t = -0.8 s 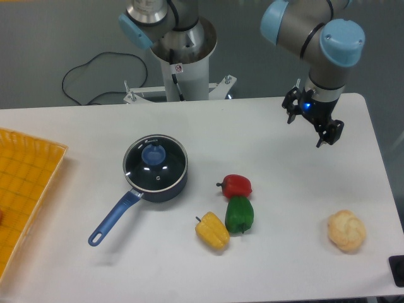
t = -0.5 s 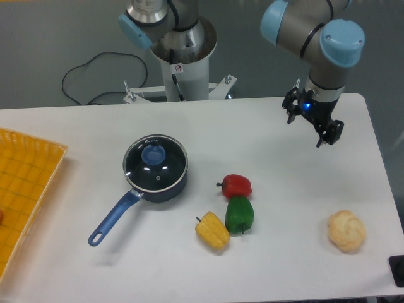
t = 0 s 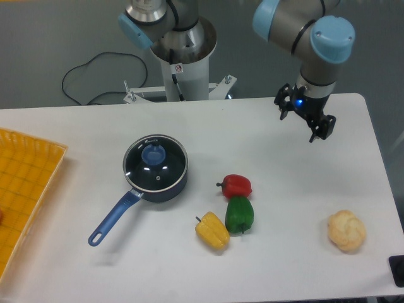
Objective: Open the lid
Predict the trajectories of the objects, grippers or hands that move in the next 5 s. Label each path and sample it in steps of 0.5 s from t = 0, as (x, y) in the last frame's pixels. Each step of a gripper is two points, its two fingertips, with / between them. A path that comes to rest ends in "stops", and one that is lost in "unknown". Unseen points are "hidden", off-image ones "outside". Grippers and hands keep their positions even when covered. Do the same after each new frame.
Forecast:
gripper: (311, 140)/(284, 119) (298, 137)/(267, 122) (261, 153)/(230, 137) (237, 162)/(209, 143) (207, 160)/(179, 142) (187, 141)/(156, 129) (181, 146)/(151, 134) (174, 154)/(144, 142) (172, 157)/(142, 144) (172, 160)/(143, 147) (172, 161)/(142, 149)

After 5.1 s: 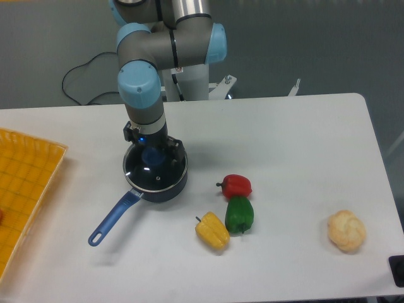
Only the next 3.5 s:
glass lid with blue knob: (155, 163) (155, 163) (156, 163) (156, 163) (160, 159) (176, 157) (209, 157) (244, 157)
gripper: (172, 161)/(142, 149) (168, 163)/(141, 151) (164, 163)/(145, 154) (162, 162)/(149, 156) (164, 159)/(150, 153) (179, 152)/(165, 146) (214, 155)/(199, 149) (257, 154)/(242, 147)

